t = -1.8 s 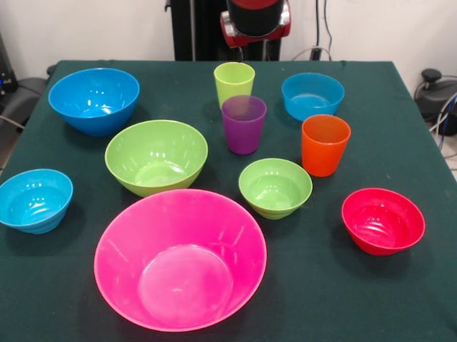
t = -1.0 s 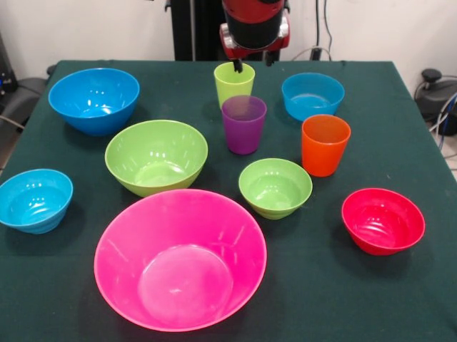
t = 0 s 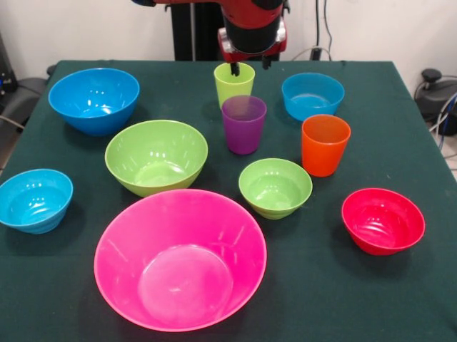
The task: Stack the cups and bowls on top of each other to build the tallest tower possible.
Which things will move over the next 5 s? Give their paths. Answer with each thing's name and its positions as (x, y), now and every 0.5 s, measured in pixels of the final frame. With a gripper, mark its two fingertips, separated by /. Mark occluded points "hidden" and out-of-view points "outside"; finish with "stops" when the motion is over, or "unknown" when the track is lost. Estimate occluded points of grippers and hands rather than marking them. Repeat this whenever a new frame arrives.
gripper: (265, 68)/(243, 73) (261, 76)/(239, 81) (261, 77)/(239, 81) (261, 78)/(239, 82) (263, 73)/(240, 78) (263, 63)/(240, 68) (263, 61)/(240, 66) (265, 63)/(243, 68) (267, 66)/(245, 71) (268, 74)/(247, 78) (266, 76)/(245, 81)

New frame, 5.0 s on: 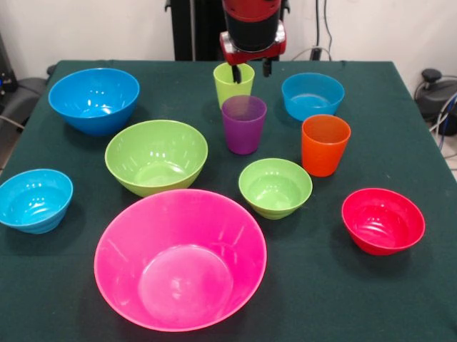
light green cup: (234, 87) (234, 87) (234, 87) (234, 87) (234, 87) (235, 86) (235, 83) (235, 81) (235, 81) (236, 81) (241, 80)
gripper: (266, 76)/(245, 81) (265, 76)/(243, 81) (263, 74)/(242, 78) (265, 66)/(244, 71) (266, 65)/(245, 70) (265, 68)/(245, 74) (264, 68)/(244, 73) (261, 67)/(242, 72) (261, 67)/(241, 72) (262, 67)/(243, 72) (269, 66)/(249, 71)

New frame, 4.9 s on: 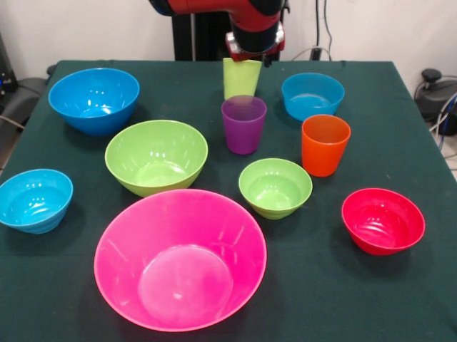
light green cup: (241, 80) (242, 79) (242, 79) (241, 80) (237, 78) (233, 76) (232, 75) (233, 77) (239, 74) (246, 59) (249, 47)
gripper: (266, 66)/(247, 71) (269, 66)/(249, 71) (268, 66)/(248, 71) (267, 67)/(248, 72) (266, 68)/(249, 72) (258, 69)/(255, 70) (258, 69)/(255, 70) (258, 69)/(255, 70) (256, 63)/(256, 63) (264, 40)/(264, 40) (267, 26)/(267, 26)

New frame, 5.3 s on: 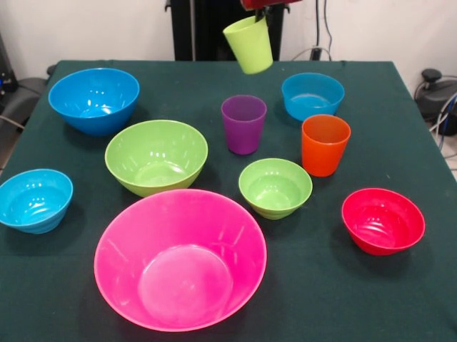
light green cup: (249, 44) (251, 46) (254, 52) (256, 66) (253, 74) (248, 75) (244, 68) (240, 43) (245, 37) (254, 44) (262, 57)
gripper: (267, 25)/(267, 25) (268, 27)/(268, 27) (271, 35)/(271, 35) (272, 47)/(272, 47) (270, 56)/(270, 56) (264, 59)/(264, 59) (261, 51)/(261, 51) (259, 22)/(259, 22) (260, 15)/(260, 15) (274, 24)/(274, 24) (282, 37)/(282, 37)

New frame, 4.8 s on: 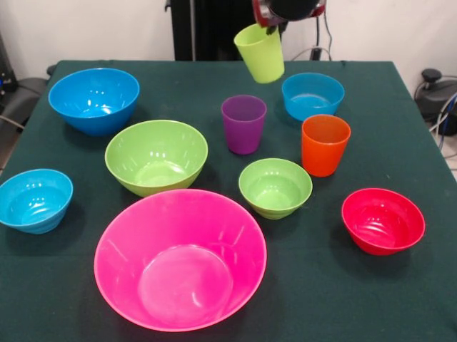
light green cup: (261, 53) (264, 63) (262, 60) (261, 57) (259, 55) (257, 58) (255, 72) (254, 77) (251, 74) (247, 70) (244, 64)
gripper: (279, 33)/(279, 33) (282, 44)/(282, 44) (281, 41)/(281, 41) (280, 37)/(280, 37) (279, 34)/(279, 34) (278, 38)/(278, 38) (276, 54)/(276, 54) (274, 59)/(274, 59) (271, 54)/(271, 54) (268, 51)/(268, 51) (266, 43)/(266, 43)

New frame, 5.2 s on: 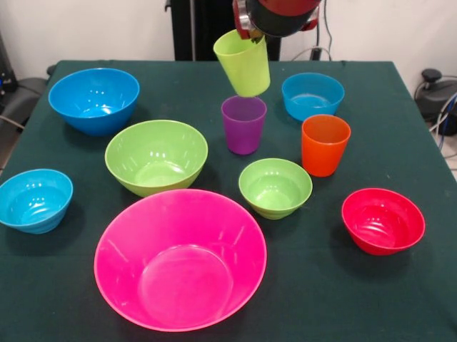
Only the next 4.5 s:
light green cup: (243, 62) (242, 61) (242, 57) (244, 53) (247, 53) (251, 62) (251, 67) (234, 67) (219, 54) (225, 35)
gripper: (265, 41)/(265, 41) (264, 40)/(264, 40) (264, 36)/(264, 36) (267, 27)/(267, 27) (270, 32)/(270, 32) (274, 41)/(274, 41) (273, 46)/(273, 46) (255, 49)/(255, 49) (240, 35)/(240, 35) (246, 16)/(246, 16)

